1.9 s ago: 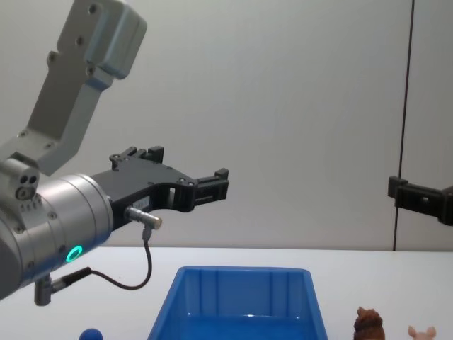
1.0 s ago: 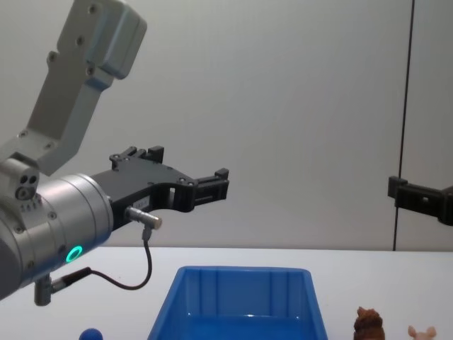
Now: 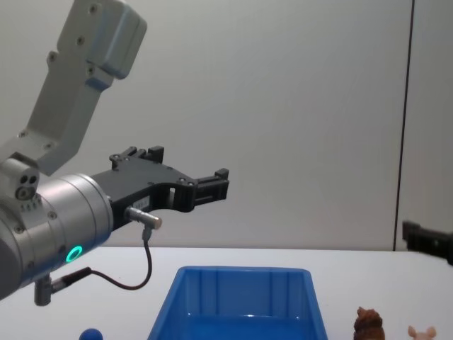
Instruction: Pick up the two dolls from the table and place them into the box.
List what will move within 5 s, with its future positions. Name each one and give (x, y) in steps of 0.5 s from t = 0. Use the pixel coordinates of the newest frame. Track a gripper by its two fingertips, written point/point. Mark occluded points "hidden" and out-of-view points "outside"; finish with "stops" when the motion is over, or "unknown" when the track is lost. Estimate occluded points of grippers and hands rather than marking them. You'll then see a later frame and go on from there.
pink toy pig: (422, 335) hidden hidden (421, 335) (422, 332) (430, 314) (409, 264) (333, 255) (252, 329) hidden hidden
right gripper: (409, 229)/(452, 211) (410, 289)/(452, 271) (411, 326)/(452, 307) outside outside outside (401, 285)/(427, 273) (328, 271)/(355, 261) (254, 293)/(289, 278) (271, 288)/(320, 270) (289, 284)/(351, 262)

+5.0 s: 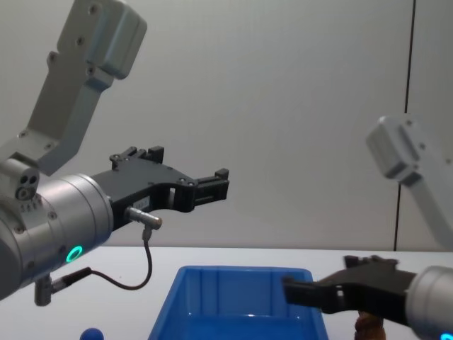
brown toy lion: (369, 327) (369, 327) (368, 326) (365, 325) (363, 324) (374, 316) (366, 268) (309, 247) (284, 278) (260, 309) (240, 334)
right gripper: (289, 284)/(351, 262) (328, 308)/(394, 288) (351, 323)/(420, 303) outside outside (363, 339)/(387, 335) (359, 291)/(382, 283) (303, 271)/(326, 263) (303, 266)/(341, 255) (303, 260)/(357, 247) (310, 255)/(375, 239)

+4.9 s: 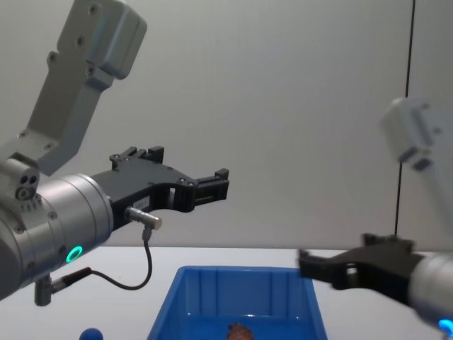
blue rounded toy: (91, 336) (91, 336) (91, 336) (91, 336) (91, 336) (91, 336) hidden hidden (92, 335) (104, 312) (133, 262)
left gripper: (157, 152)/(223, 174) (148, 160)/(213, 182) (138, 169)/(202, 190) (122, 185)/(185, 205) (85, 230)/(148, 248) (66, 272)/(129, 288) (62, 301)/(123, 313) (68, 320)/(117, 328) (80, 329)/(110, 333) (95, 304)/(117, 306) (122, 244)/(142, 247)
right gripper: (304, 256)/(369, 240) (334, 252)/(399, 236) (364, 247)/(429, 232) (388, 243)/(452, 228) stops

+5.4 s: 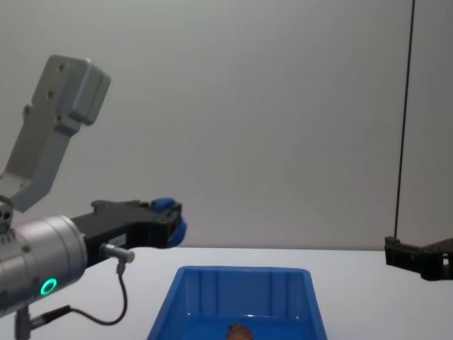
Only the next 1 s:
blue rounded toy: (168, 224) (195, 289) (197, 338)
left gripper: (156, 204)/(177, 209) (204, 187)/(243, 200) (242, 184)/(296, 206)

